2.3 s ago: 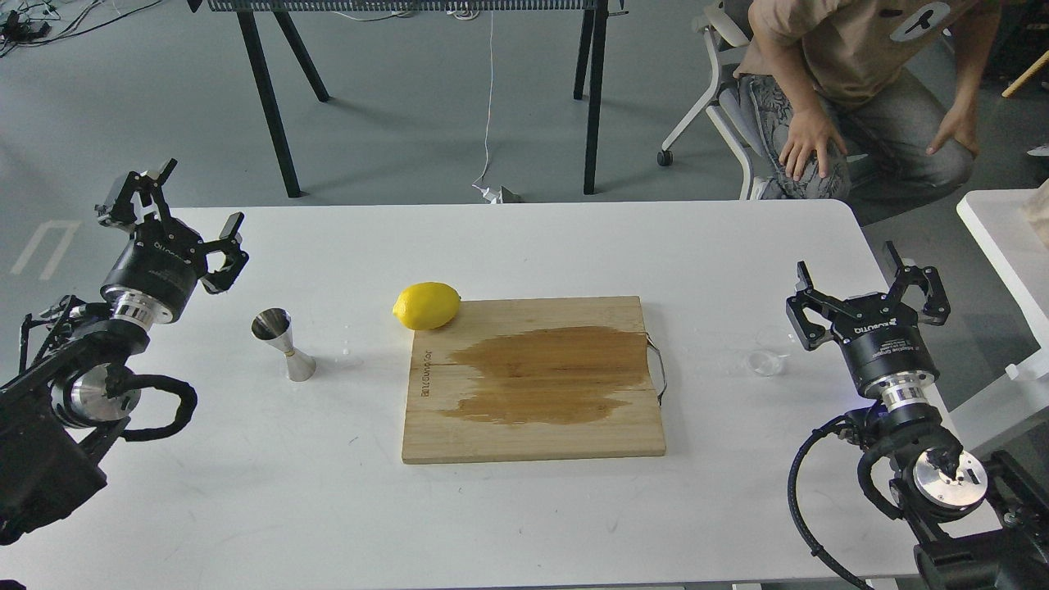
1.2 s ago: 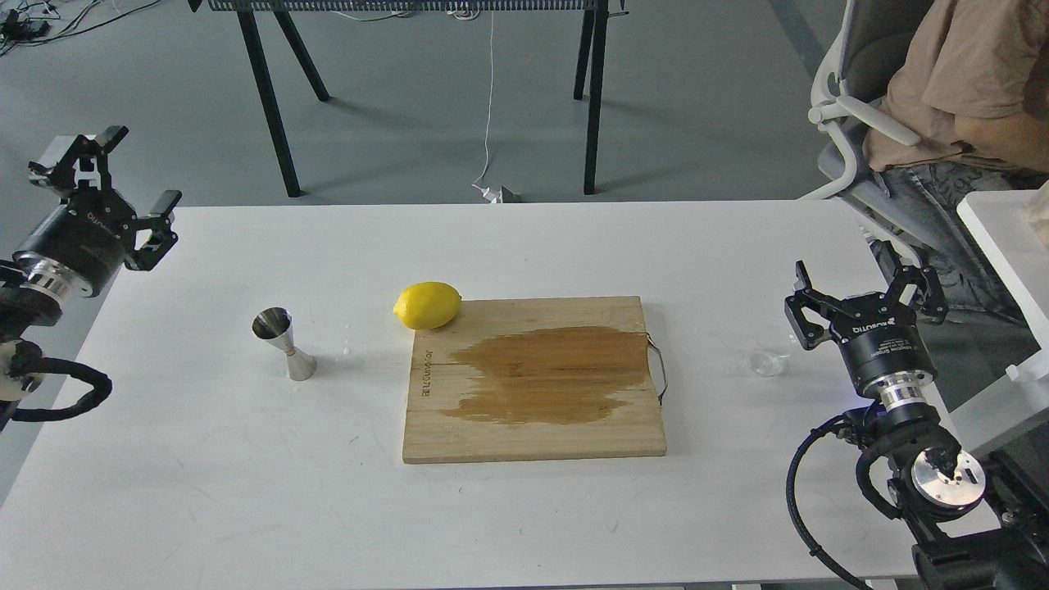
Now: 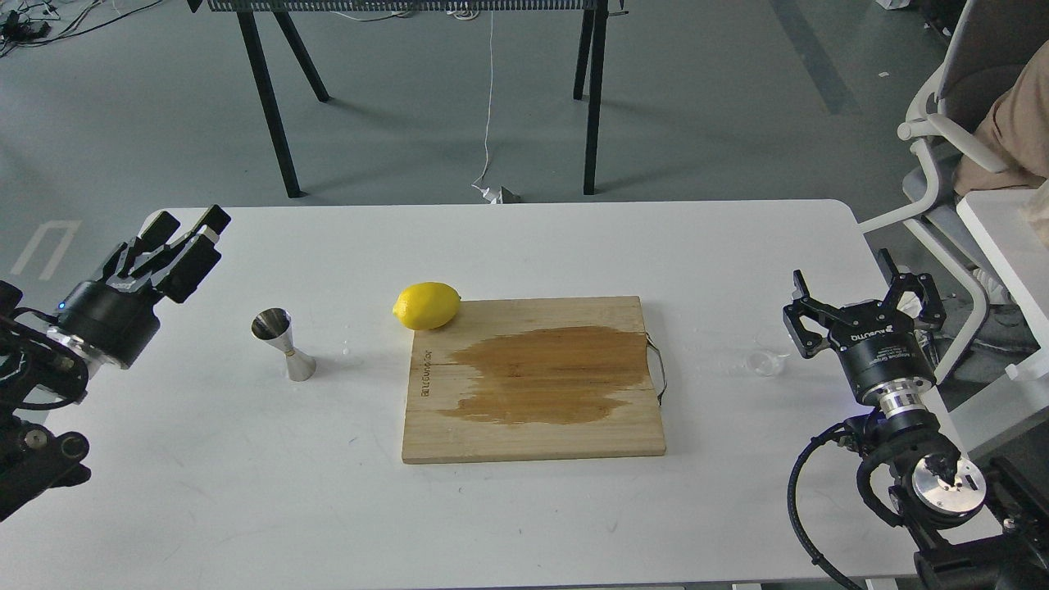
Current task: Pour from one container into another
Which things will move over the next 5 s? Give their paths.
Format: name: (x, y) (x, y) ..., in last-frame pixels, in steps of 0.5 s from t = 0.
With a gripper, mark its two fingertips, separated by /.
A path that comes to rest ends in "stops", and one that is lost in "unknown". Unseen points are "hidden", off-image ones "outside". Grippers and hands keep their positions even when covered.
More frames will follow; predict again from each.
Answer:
steel jigger: (284, 344) (284, 344) (284, 344) (284, 344) (284, 344) (284, 344) (284, 344) (285, 344) (282, 339) (279, 310) (351, 197)
robot's left gripper: (224, 212)/(177, 215) (245, 347)/(194, 341) (264, 396)/(213, 391) (292, 374)/(243, 367) (312, 357)/(262, 350) (321, 343)/(272, 336) (334, 337)/(291, 331) (321, 339)/(297, 335) (308, 332)/(302, 332) (307, 319)/(303, 318) (337, 167)/(332, 166)

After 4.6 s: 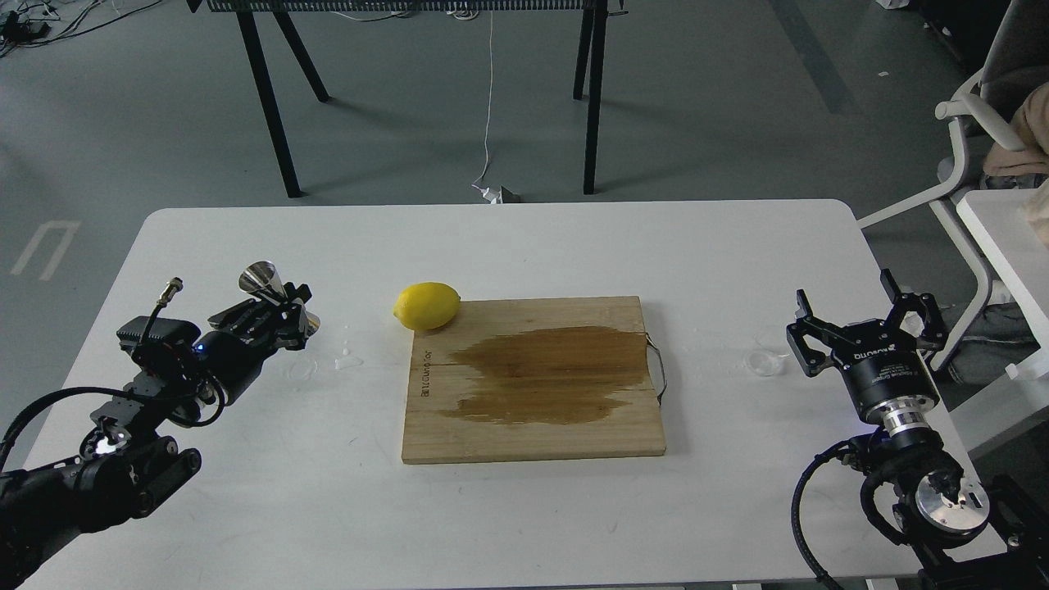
steel jigger: (279, 298) (380, 156) (545, 249) (507, 327) (518, 333) (520, 339) (518, 350) stops
robot's left gripper: (305, 286)/(301, 286) (410, 151)/(405, 149) (566, 268)/(562, 265) (532, 331)/(529, 327) (550, 336)/(543, 331) (556, 343)/(538, 327) (560, 354)/(522, 322) (558, 365)/(518, 332) (561, 379)/(521, 346) (567, 384)/(528, 352) (554, 380)/(514, 348)

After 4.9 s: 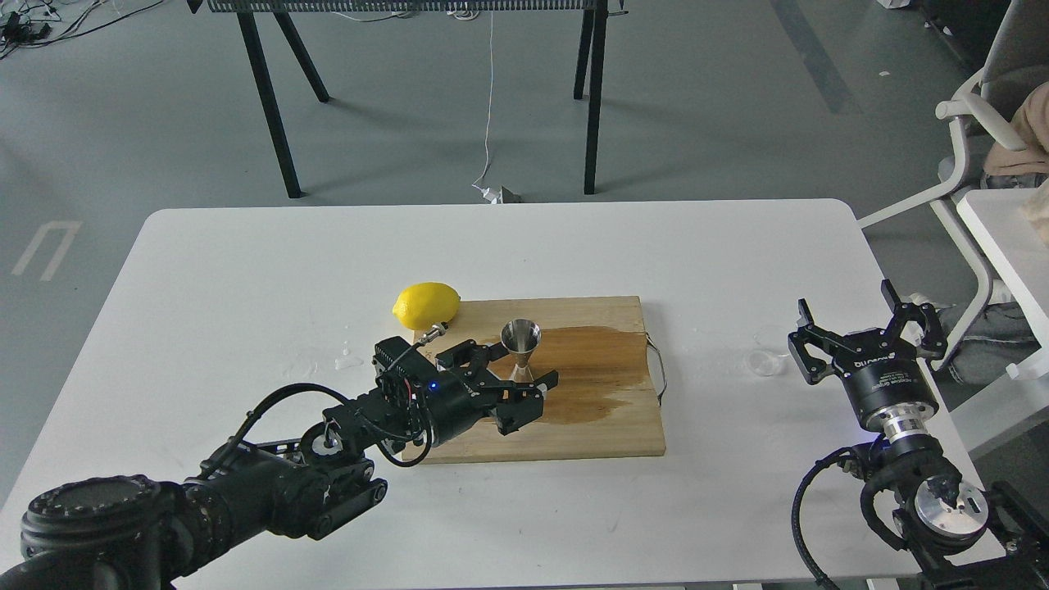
robot's left gripper: (556, 380)/(516, 348) (526, 375)/(487, 344) (512, 382)/(473, 352) (438, 370)/(401, 357) (365, 251)/(364, 297) (223, 178)/(268, 229) (216, 183)/(264, 233) (218, 185)/(265, 235) (217, 193)/(264, 243) (212, 195)/(260, 245) (209, 200)/(256, 250)
robot's right gripper: (885, 283)/(809, 300) (885, 284)/(809, 301) (886, 284)/(809, 301) (886, 283)/(810, 300) (899, 317)/(821, 332) (859, 353)/(786, 368) (831, 340)/(762, 353) (825, 349)/(758, 359) (812, 352)/(748, 360) (812, 352)/(749, 359) (803, 346)/(756, 352)

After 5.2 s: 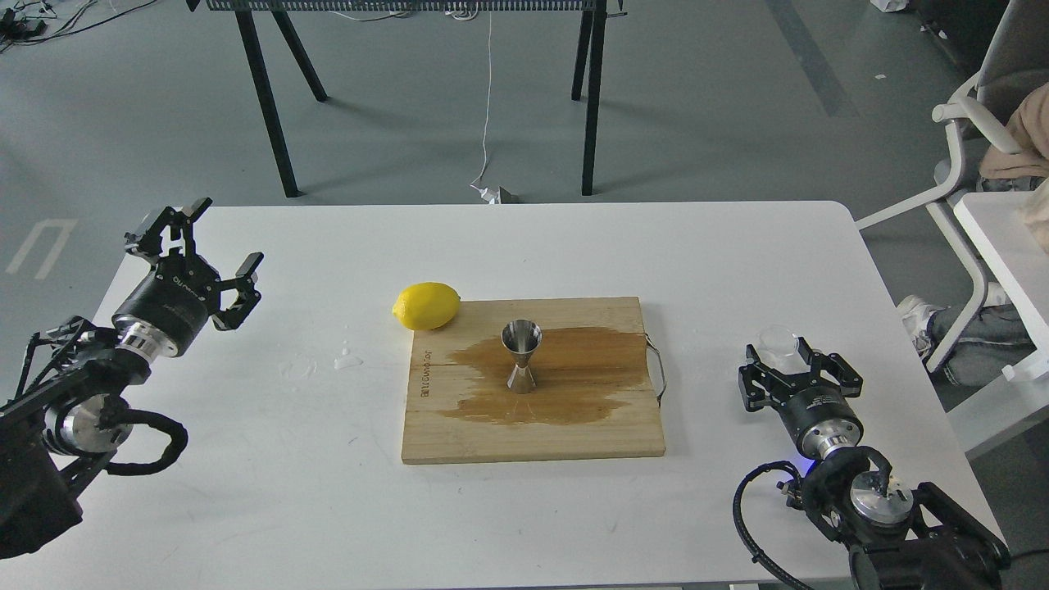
small clear glass cup: (777, 351) (763, 342) (746, 329) (720, 294) (637, 235) (558, 267) (528, 300) (528, 304) stops
robot's right gripper: (796, 346)/(753, 352) (784, 346)/(751, 351) (781, 344)/(752, 349) (726, 274)/(699, 285) (629, 205)/(607, 228) (551, 243)/(541, 270) (520, 273)/(519, 300) (522, 282)/(526, 307) (525, 280)/(533, 303) (514, 284)/(528, 304) (510, 288)/(527, 304)

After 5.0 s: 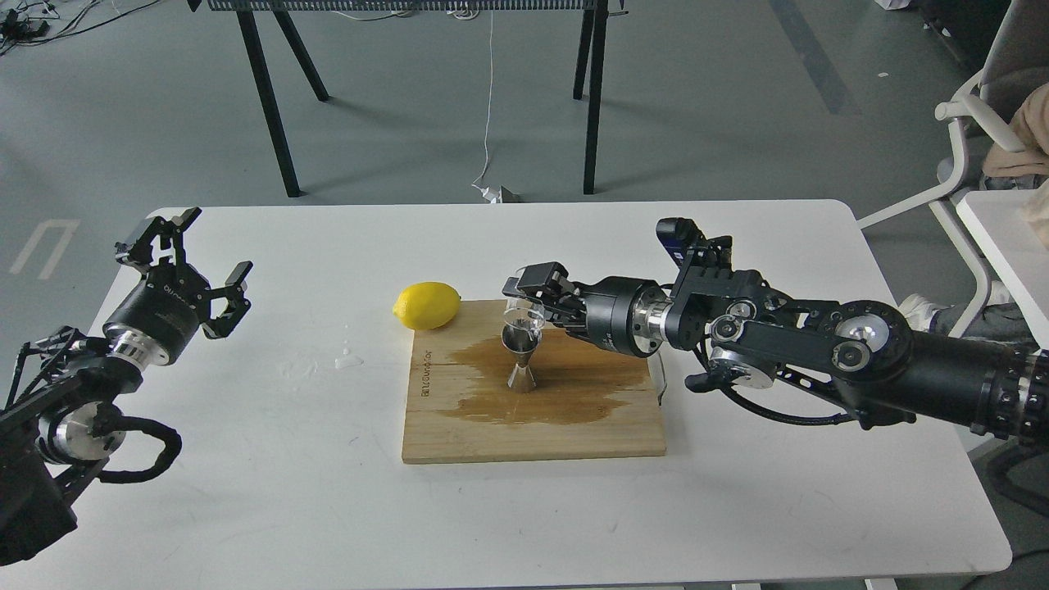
small clear glass cup: (524, 308) (518, 306) (518, 305) (519, 303) (512, 299) (528, 266) (634, 232) (757, 247) (793, 315) (795, 346) (788, 348)
robot's right gripper: (510, 288)/(527, 304) (498, 292)/(517, 305) (499, 294)/(519, 305) (503, 292)/(524, 301) (489, 297)/(511, 305) (505, 269)/(524, 280) (605, 189)/(603, 216) (767, 217)/(739, 234) (818, 304)/(790, 308) (807, 341)/(780, 342) (806, 327)/(772, 329)

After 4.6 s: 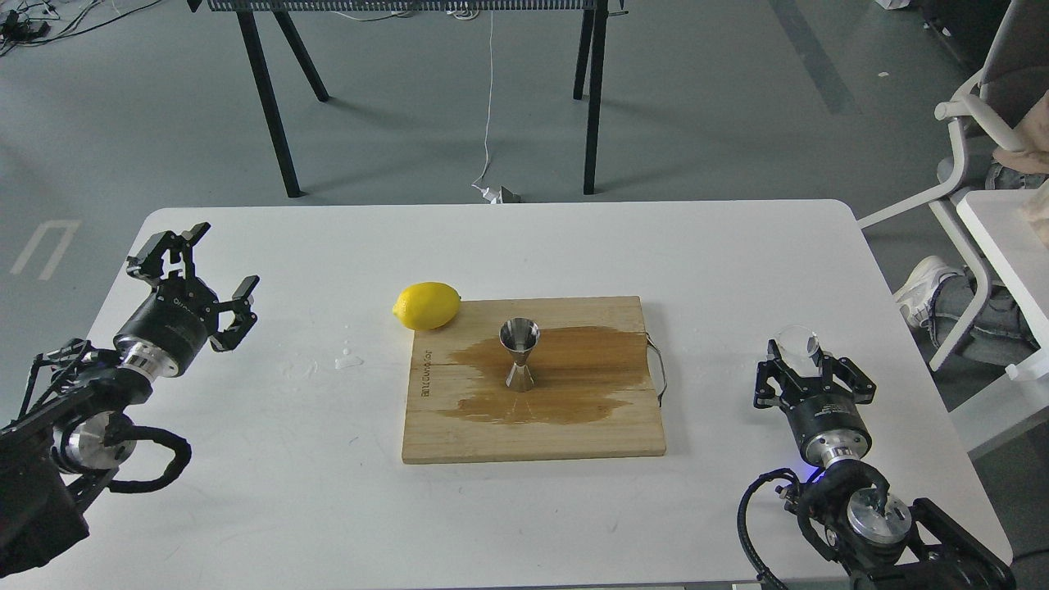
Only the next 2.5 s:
robot's right gripper: (808, 341)/(780, 342) (807, 326)/(770, 328) (797, 332)/(759, 335) (806, 337)/(745, 343) (811, 355)/(747, 359) (867, 278)/(793, 287)

